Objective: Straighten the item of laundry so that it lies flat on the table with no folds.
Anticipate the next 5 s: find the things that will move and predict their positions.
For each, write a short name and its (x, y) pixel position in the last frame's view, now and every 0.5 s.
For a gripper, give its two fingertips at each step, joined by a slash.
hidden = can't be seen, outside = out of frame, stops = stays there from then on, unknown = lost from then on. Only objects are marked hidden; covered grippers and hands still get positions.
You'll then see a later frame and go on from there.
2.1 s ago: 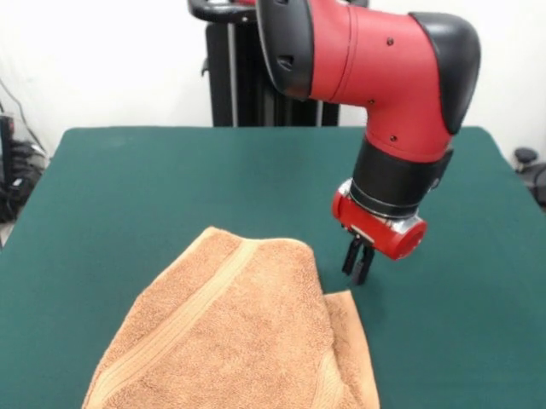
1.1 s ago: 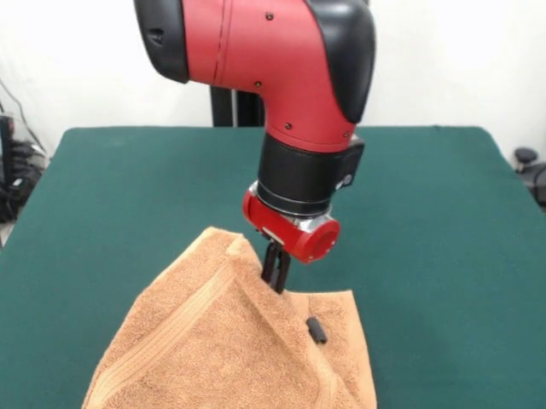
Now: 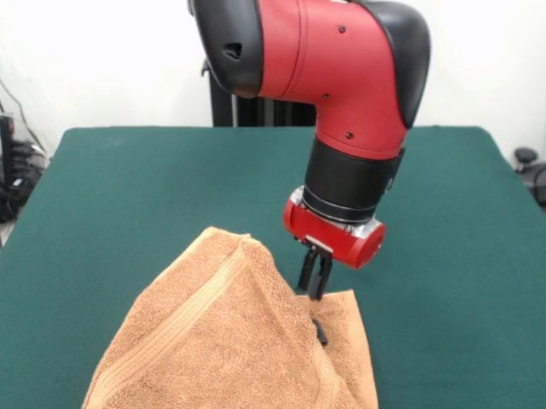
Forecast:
gripper: (309, 299)/(309, 299) (318, 326)/(286, 306) (314, 347)/(280, 325) (330, 357)/(295, 336) (387, 355)/(350, 335) (404, 336)/(366, 317) (355, 329)/(320, 307) (317, 337)/(286, 315) (323, 351)/(292, 331) (332, 345)/(300, 326) (331, 344)/(299, 324)

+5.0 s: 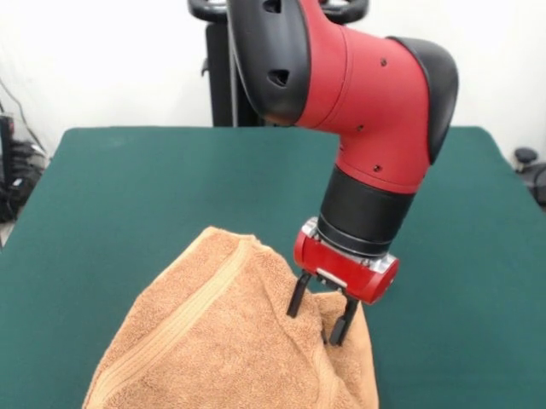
gripper: (331, 344)/(299, 324) (333, 330)/(301, 309) (344, 298)/(311, 275) (340, 303)/(309, 281) (345, 316)/(316, 296) (373, 319)/(344, 301) (372, 328)/(342, 309) (371, 335)/(349, 321) (364, 333)/(364, 333) (364, 331)/(364, 331) (365, 322)/(365, 322)

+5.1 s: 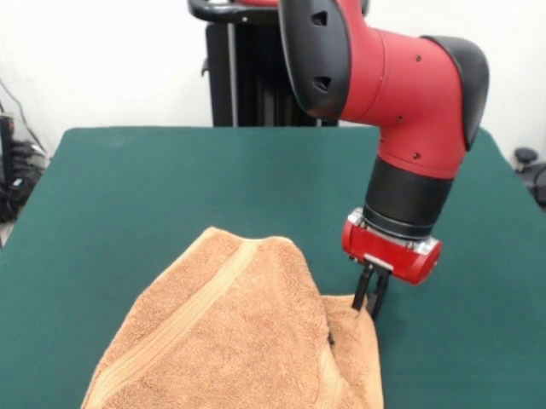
orange towel: (243, 336) (245, 332) (248, 325) stops
small black rubber cap: (326, 334) (331, 320) (340, 298) stops
gripper: (365, 318)/(365, 318) (375, 308)/(367, 304) (403, 297)/(374, 282) (403, 281)/(376, 265) (404, 277)/(378, 262) (404, 270)/(379, 255) (387, 276)/(361, 260) (385, 282)/(360, 265) (389, 288)/(370, 275) (382, 287)/(382, 287) (382, 286)/(382, 286)

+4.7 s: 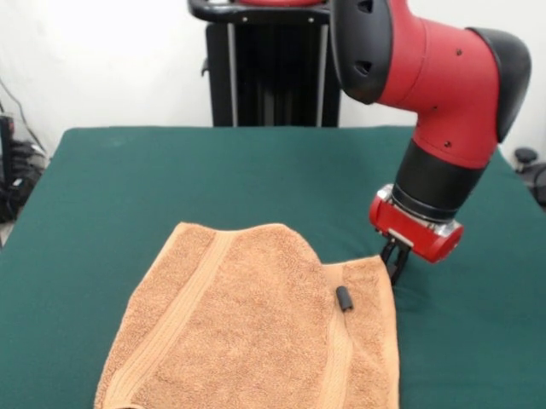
gripper: (382, 286)/(382, 286) (382, 286)/(382, 286) (383, 285)/(383, 285) (384, 283)/(384, 283) (389, 275)/(389, 275) (399, 270)/(399, 270) (408, 263)/(408, 263) (396, 258)/(396, 258) (308, 311)/(308, 311) (236, 395)/(236, 395) outside

